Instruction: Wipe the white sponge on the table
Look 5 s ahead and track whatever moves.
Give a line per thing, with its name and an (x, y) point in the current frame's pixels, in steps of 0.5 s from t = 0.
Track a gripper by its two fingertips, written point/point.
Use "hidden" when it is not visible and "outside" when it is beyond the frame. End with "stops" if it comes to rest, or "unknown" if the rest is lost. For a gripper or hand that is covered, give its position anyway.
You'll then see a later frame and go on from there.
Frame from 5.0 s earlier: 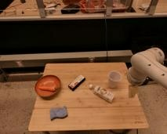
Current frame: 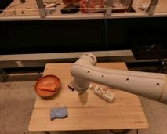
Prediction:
robot's right gripper: (83, 105)/(72, 88) (78, 107)/(66, 91) (75, 109)/(62, 94) (71, 111)/(57, 97) (71, 113)/(56, 101) (71, 116)/(56, 105) (71, 119)/(55, 108) (69, 120)/(54, 110) (68, 121)/(52, 111) (66, 121)/(50, 113) (65, 122)/(48, 115)

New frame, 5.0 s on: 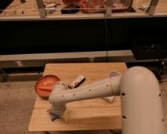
blue-grey sponge: (58, 114) (61, 112) (64, 111) (67, 109) (69, 108) (72, 106) (75, 105) (78, 103) (81, 102) (84, 100) (87, 99)
robot's right gripper: (65, 122)/(48, 115) (62, 123)/(47, 117) (58, 121)/(52, 119) (56, 120)/(54, 119) (61, 117)/(59, 116) (65, 116)/(63, 115) (71, 114)/(69, 113) (76, 110)/(74, 109) (78, 108)/(76, 107) (78, 103)/(76, 102) (80, 104)/(78, 103)

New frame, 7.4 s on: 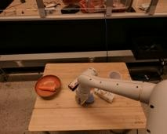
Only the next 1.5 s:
blue-grey sponge: (86, 99) (88, 99) (86, 100) (78, 106)
robot's right gripper: (79, 104)/(77, 103) (82, 104)/(80, 103) (78, 105)/(77, 104) (70, 114)/(68, 113)

